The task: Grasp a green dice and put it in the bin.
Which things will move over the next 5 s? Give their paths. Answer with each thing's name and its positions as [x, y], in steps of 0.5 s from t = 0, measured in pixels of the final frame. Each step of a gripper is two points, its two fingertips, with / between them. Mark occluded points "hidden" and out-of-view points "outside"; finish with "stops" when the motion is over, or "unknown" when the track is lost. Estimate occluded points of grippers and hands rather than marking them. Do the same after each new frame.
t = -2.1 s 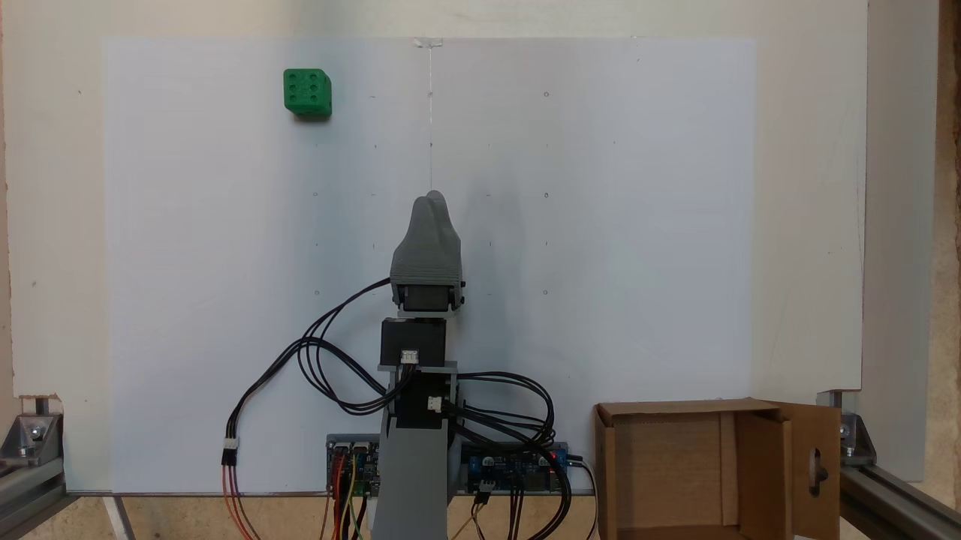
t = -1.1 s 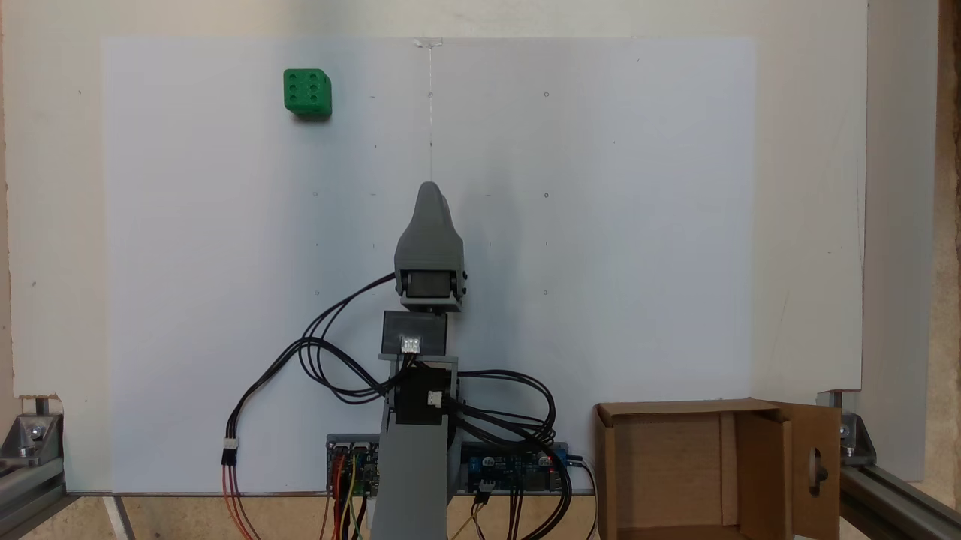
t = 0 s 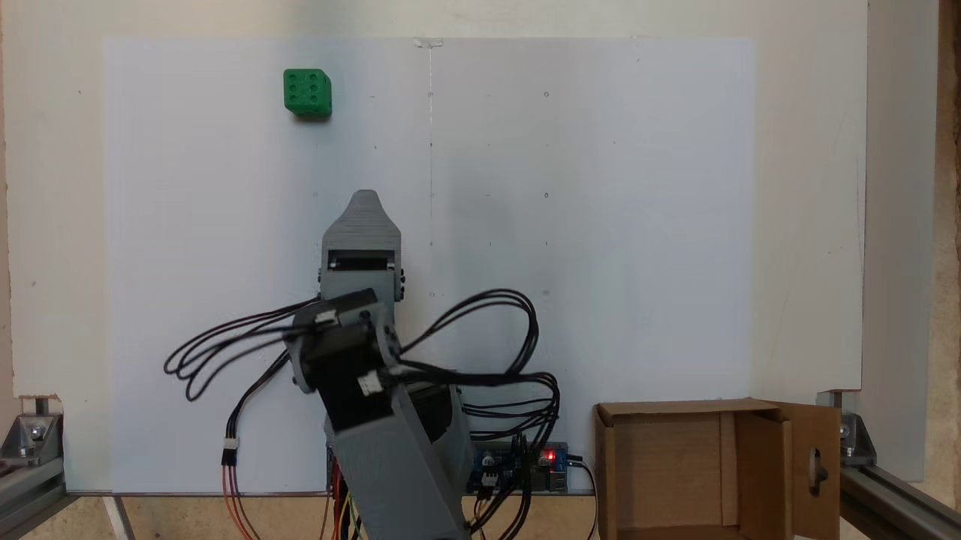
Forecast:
gripper: [362, 188]/[361, 256] [313, 137]/[319, 207] [280, 56]/[285, 129] [282, 40]/[280, 110] [299, 34]/[294, 101] [304, 30]/[299, 96] [306, 39]/[301, 101] [310, 46]/[305, 104] [312, 48]/[307, 103] [317, 49]/[312, 103] [322, 56]/[316, 104]

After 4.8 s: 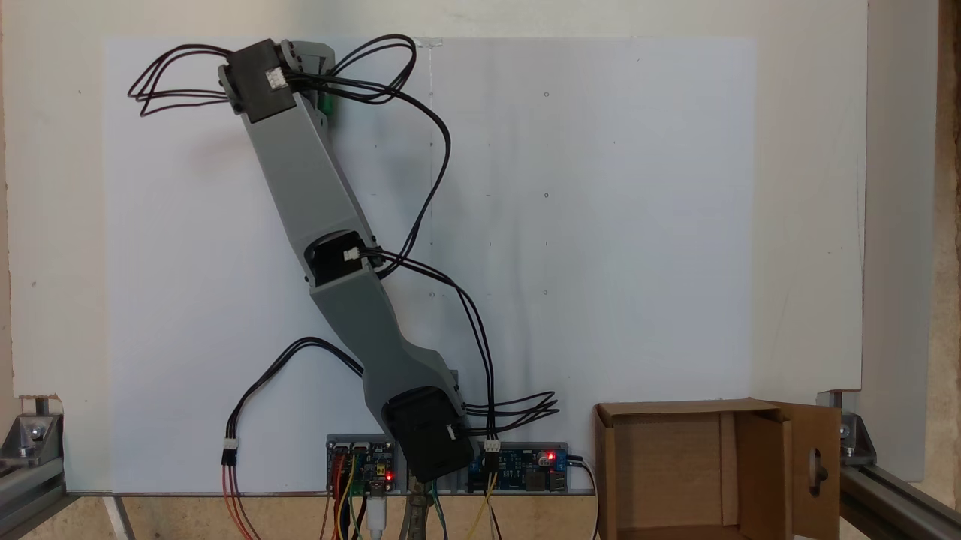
green dice: [311, 93] [312, 94] hidden hidden hidden [746, 438] [717, 454] [688, 469] [697, 462] hidden hidden
gripper: [320, 51]/[314, 101] [323, 79]/[319, 109] [322, 90]/[317, 119] [275, 84]/[274, 120] [587, 105]/[561, 136] [793, 420]/[752, 426] [682, 467]/[652, 473] [712, 469]/[681, 472] [755, 471]/[695, 476] [818, 433]/[742, 437] [689, 155]/[637, 208]

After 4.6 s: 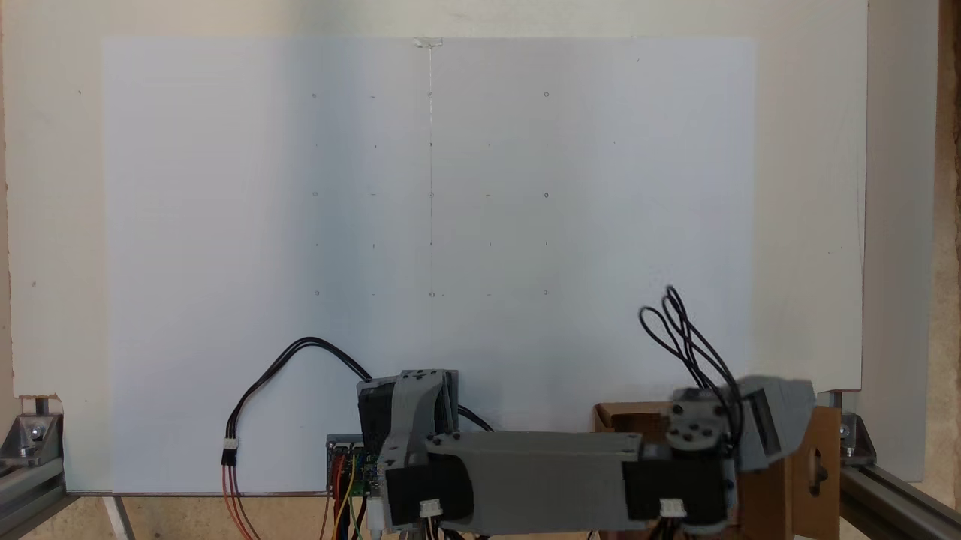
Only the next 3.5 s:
gripper: [823, 399]/[745, 405] [616, 106]/[581, 169] [346, 45]/[368, 116] [365, 110]/[382, 158] [407, 144]/[417, 172] [410, 195]/[419, 204] [407, 218]/[416, 209] [408, 214]/[418, 208]

